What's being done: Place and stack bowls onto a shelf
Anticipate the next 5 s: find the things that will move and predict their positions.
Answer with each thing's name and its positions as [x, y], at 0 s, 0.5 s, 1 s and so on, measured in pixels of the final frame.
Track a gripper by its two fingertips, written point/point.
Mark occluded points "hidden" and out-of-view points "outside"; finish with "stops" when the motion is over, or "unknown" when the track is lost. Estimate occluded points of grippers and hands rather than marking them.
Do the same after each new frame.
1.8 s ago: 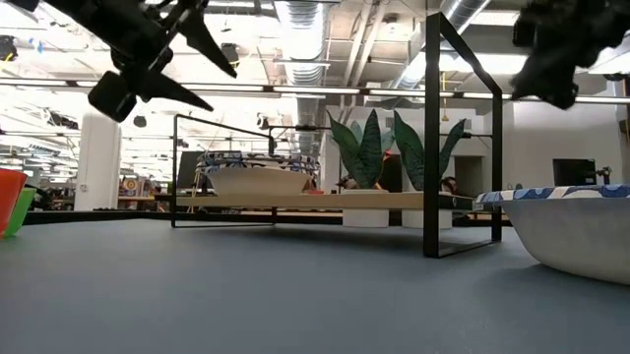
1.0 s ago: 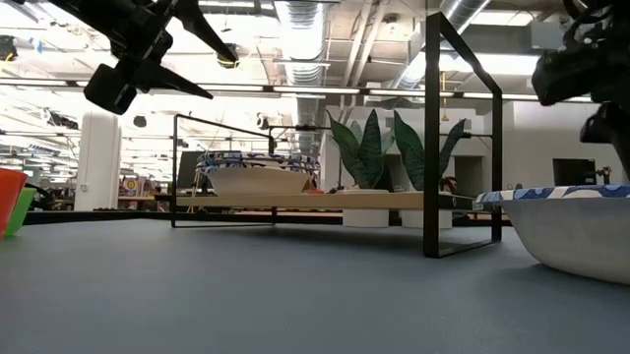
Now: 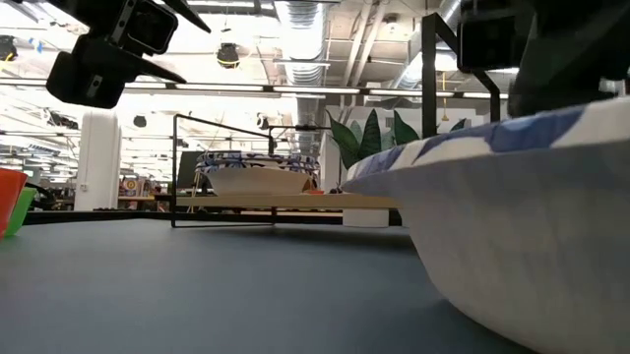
blue patterned paper bowl: [551, 224] [551, 224] [474, 205] [420, 190] [382, 179] [359, 172] [359, 172] [359, 172] [359, 172] [359, 172] [345, 157]
robot's left gripper: [187, 74]/[208, 28] [186, 75]/[207, 28] [186, 76]/[207, 28] [183, 73]/[203, 24] [182, 69]/[194, 8] [175, 94]/[189, 23] [219, 154]/[239, 90] [218, 200]/[240, 140] [224, 205]/[244, 153] [234, 204]/[245, 176] [236, 191]/[237, 190]
robot's right gripper: [523, 79]/[519, 122] outside outside [549, 140]/[548, 141] outside [587, 155]/[586, 154] outside outside outside outside outside

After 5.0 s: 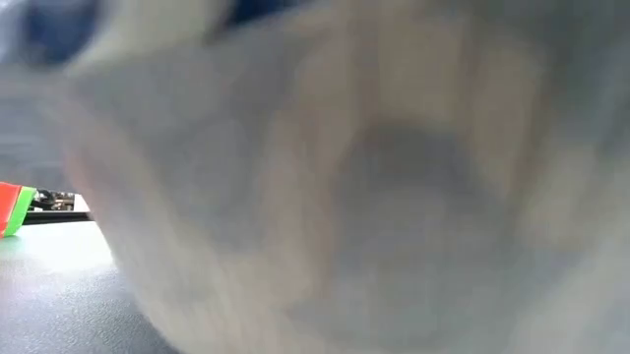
blue patterned paper bowl: [345, 157] [276, 202] [272, 148] [267, 94] [269, 101] [265, 134] [258, 156] [258, 161] [257, 163] stops
robot's left gripper: [236, 191]/[237, 190] [227, 89]/[227, 89] [201, 3]/[201, 3] [216, 27]/[216, 27] [231, 73]/[231, 73] [213, 124]/[213, 124] [206, 136]/[207, 135] [204, 141]/[215, 115] [192, 132]/[206, 100] [127, 102]/[128, 63] [79, 152]/[65, 137]
robot's right gripper: outside outside outside outside [623, 105]/[623, 105] [624, 105]/[623, 105] [620, 105]/[620, 105] [614, 104]/[614, 105] [614, 104]/[614, 105] [613, 104]/[613, 105] [603, 102]/[602, 102]

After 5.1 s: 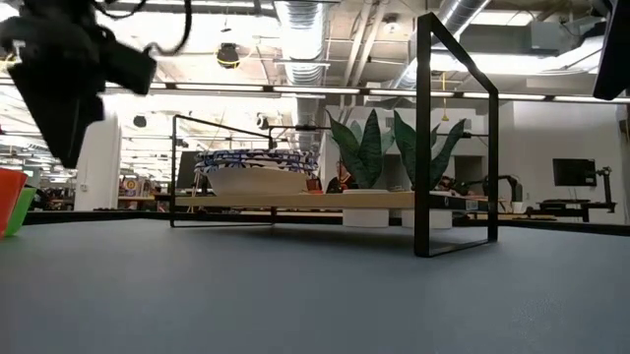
green plastic bowl: [8, 210] hidden hidden hidden hidden [104, 149] [243, 83] [331, 60] [352, 123] [355, 149] [356, 159]
robot's left gripper: [69, 166]/[61, 156] [10, 192]/[26, 192] outside/[16, 162] outside outside [107, 142]/[107, 142] [232, 87]/[232, 87] [310, 69]/[310, 69] [323, 137]/[323, 137] [320, 171]/[320, 171] [321, 175]/[321, 175]

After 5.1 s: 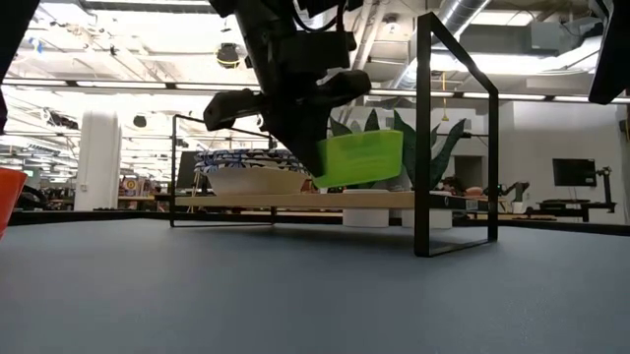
robot's left gripper: [321, 175]/[321, 175] [325, 174]/[317, 177] [330, 144]/[308, 150] [189, 83]/[154, 65] [25, 49]/outside outside outside outside outside outside outside
robot's right gripper: [599, 106]/[598, 106] [599, 106]/[598, 106] [597, 106]/[597, 107] [586, 106]/[586, 106] [585, 106]/[585, 106] [580, 105]/[580, 106] [580, 105]/[580, 106] [577, 106]/[577, 106] [565, 108]/[565, 108] [561, 110]/[561, 111] [555, 109]/[555, 109]

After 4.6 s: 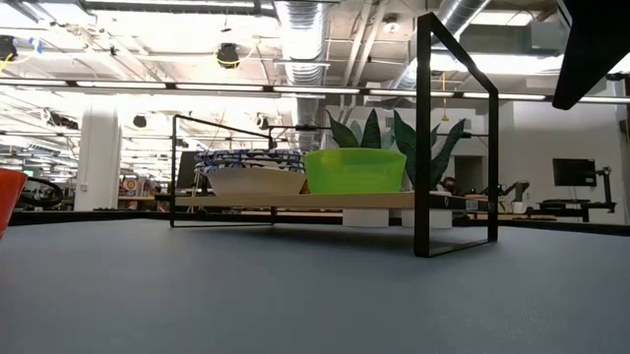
purple plastic bowl: hidden hidden [69, 99] [212, 45] [311, 57] [345, 100] [346, 128] [349, 139] [352, 150] [352, 155] [352, 160]
robot's left gripper: outside outside [33, 66]/[32, 66] [200, 13]/[200, 13] [293, 53]/[293, 53] [317, 93]/[317, 93] [308, 128]/[308, 128] [312, 135]/[312, 135] [315, 133]/[309, 134] [319, 108]/[304, 110] [194, 32]/[171, 13]
robot's right gripper: [561, 110]/[561, 111] [555, 109]/[555, 109] [552, 108]/[552, 108] [548, 106]/[548, 107] [543, 107]/[543, 107] [543, 107]/[543, 107] [535, 106]/[535, 107] stops

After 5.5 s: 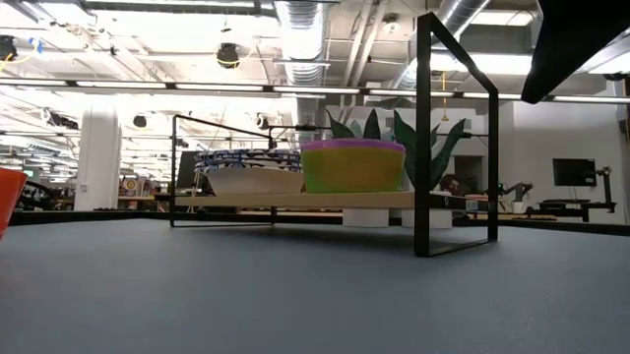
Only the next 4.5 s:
yellow plastic bowl: hidden hidden hidden hidden hidden hidden [89, 15] [207, 9] [279, 13] [315, 7]
robot's left gripper: outside outside outside outside outside outside [62, 31]/[62, 31] [185, 29]/[185, 29] [261, 48]/[261, 48] [320, 31]/[320, 31]
robot's right gripper: [530, 103]/[530, 104] [526, 102]/[526, 102] [498, 102]/[499, 103] [493, 106]/[493, 106] [496, 108]/[497, 108] [501, 109]/[501, 110] [503, 109]/[504, 109] [500, 108]/[501, 109] stops

